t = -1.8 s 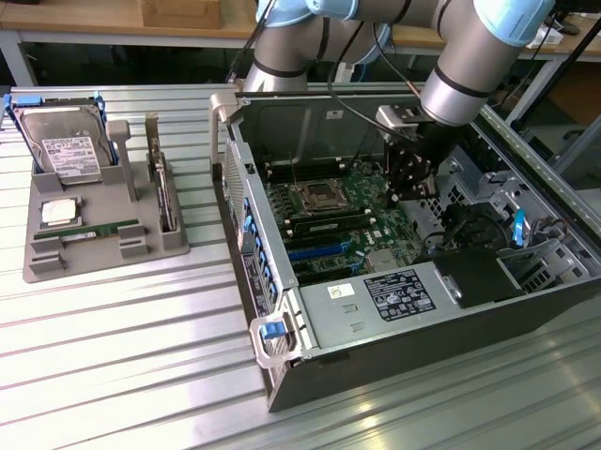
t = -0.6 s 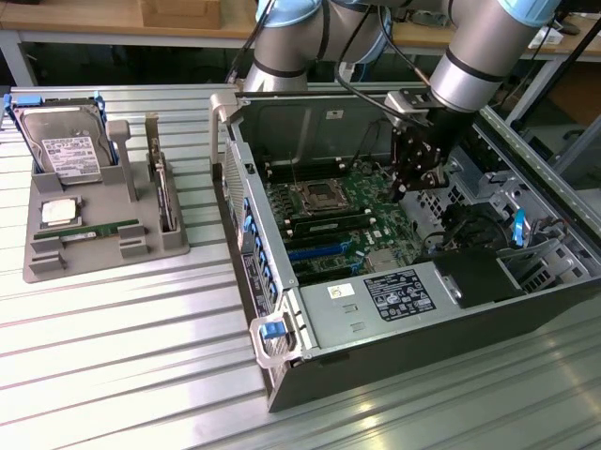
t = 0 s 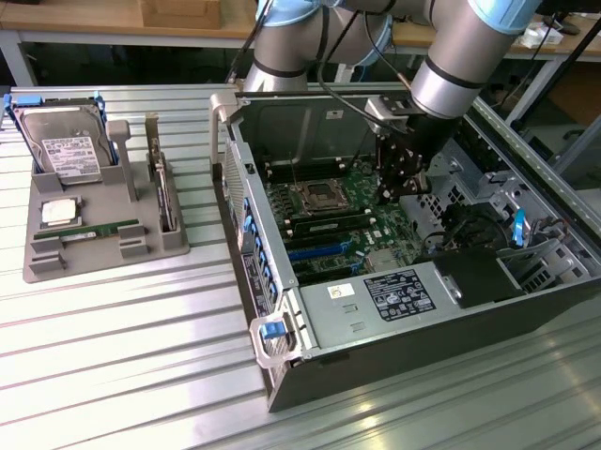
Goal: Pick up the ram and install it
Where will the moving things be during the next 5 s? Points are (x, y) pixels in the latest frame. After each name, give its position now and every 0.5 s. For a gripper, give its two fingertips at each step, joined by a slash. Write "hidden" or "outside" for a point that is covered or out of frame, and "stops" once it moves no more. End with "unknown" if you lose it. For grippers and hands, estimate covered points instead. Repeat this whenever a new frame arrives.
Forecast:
gripper: (379, 201)/(379, 201) (372, 208)/(372, 208) (370, 213)/(370, 213) (370, 208)/(370, 209) (347, 212)/(347, 212) (318, 216)/(318, 216) (303, 219)/(303, 219) (303, 221)/(303, 221) (304, 218)/(304, 218) (322, 212)/(322, 213) (349, 209)/(349, 209)

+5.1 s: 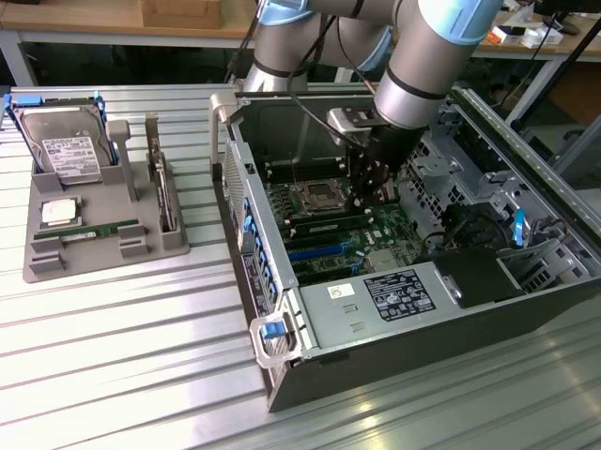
gripper: (354, 208)/(354, 208) (374, 205)/(374, 205) (396, 192)/(396, 192) (409, 167)/(409, 167) (410, 166)/(410, 166) (410, 166)/(410, 166) (409, 166)/(409, 166) (397, 176)/(397, 176) (384, 185)/(384, 185) (380, 192)/(380, 192) (374, 200)/(375, 200)

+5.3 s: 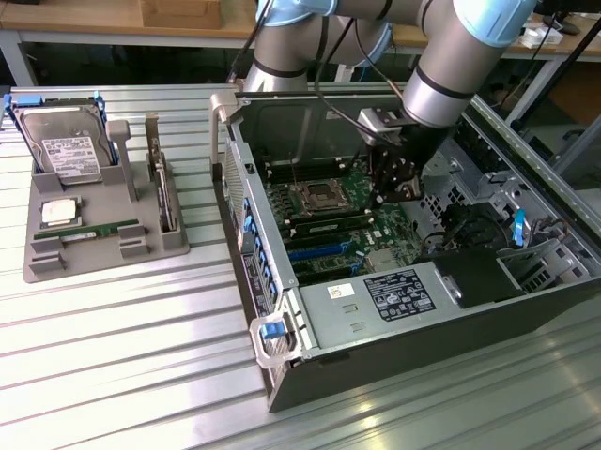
gripper: (372, 205)/(372, 205) (369, 211)/(369, 212) (368, 211)/(368, 211) (374, 199)/(374, 199) (392, 194)/(392, 194) (401, 180)/(402, 180) (405, 172)/(405, 172) stops

